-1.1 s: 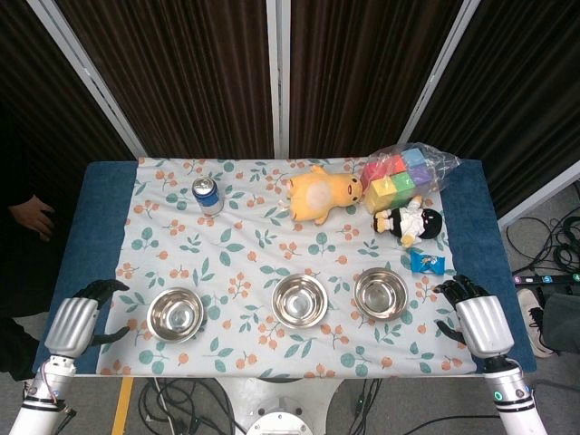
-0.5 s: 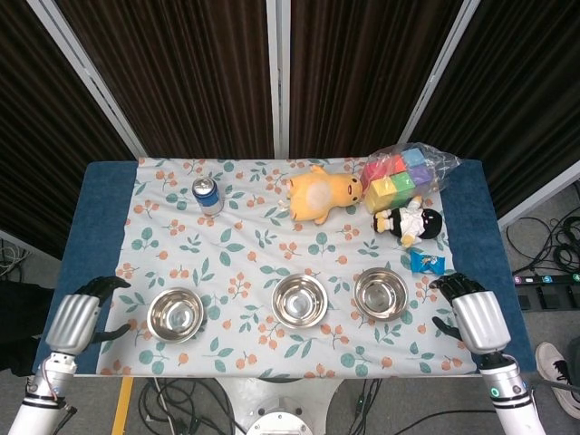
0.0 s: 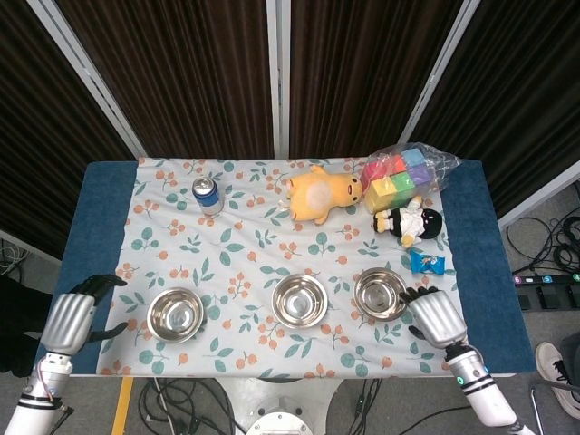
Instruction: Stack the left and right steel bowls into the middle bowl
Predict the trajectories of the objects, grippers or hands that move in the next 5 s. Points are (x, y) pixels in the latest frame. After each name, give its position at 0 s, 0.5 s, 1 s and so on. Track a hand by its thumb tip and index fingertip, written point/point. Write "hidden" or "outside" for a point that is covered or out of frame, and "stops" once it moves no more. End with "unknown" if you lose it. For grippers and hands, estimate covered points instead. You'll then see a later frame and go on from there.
steel bowl: (381, 294) (381, 294) (379, 292) (378, 292) (332, 289) (311, 291) (300, 300) stops
left robot hand: (127, 324)/(127, 284) (122, 321)/(121, 281) (121, 321)/(120, 281) (122, 321)/(121, 280) (111, 315)/(107, 274) (102, 315)/(97, 274) (101, 315)/(97, 273) (121, 321)/(122, 281) (154, 343)/(170, 307) (166, 349)/(182, 320) (167, 343)/(181, 322)
right robot hand: (410, 327)/(400, 295) (387, 323)/(375, 296) (375, 316)/(366, 296) (372, 313)/(364, 288) (328, 312)/(318, 285) (306, 313)/(296, 290) (307, 314)/(295, 290) (333, 309)/(308, 275) (342, 290)/(321, 251) (351, 288)/(331, 248) (354, 286)/(335, 246)

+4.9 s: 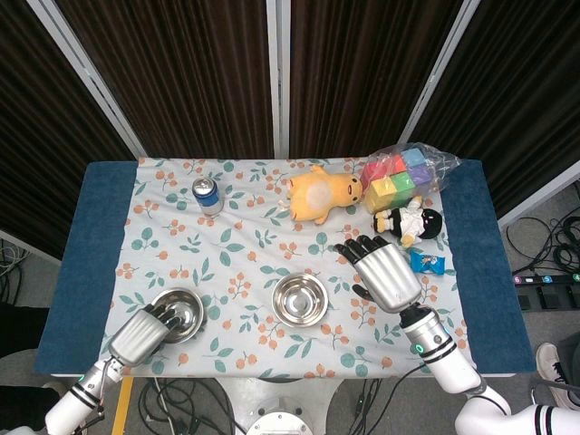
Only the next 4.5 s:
steel bowl: (175, 314) (176, 314) (184, 312) (186, 310) (223, 299) (273, 295) (293, 294) (300, 298) stops
left robot hand: (165, 343)/(179, 322) (173, 340)/(188, 323) (177, 338)/(189, 323) (179, 336)/(188, 320) (216, 324)/(225, 305) (267, 321)/(278, 304) (288, 318)/(299, 303) (292, 324)/(303, 308) (246, 295)/(259, 276) (134, 305)/(136, 259)
right robot hand: (353, 286)/(334, 247) (356, 286)/(337, 246) (358, 284)/(340, 245) (360, 284)/(342, 245) (359, 279)/(342, 239) (381, 265)/(368, 222) (393, 258)/(384, 213) (400, 255)/(391, 210) (396, 264)/(387, 218) (410, 301)/(401, 261)

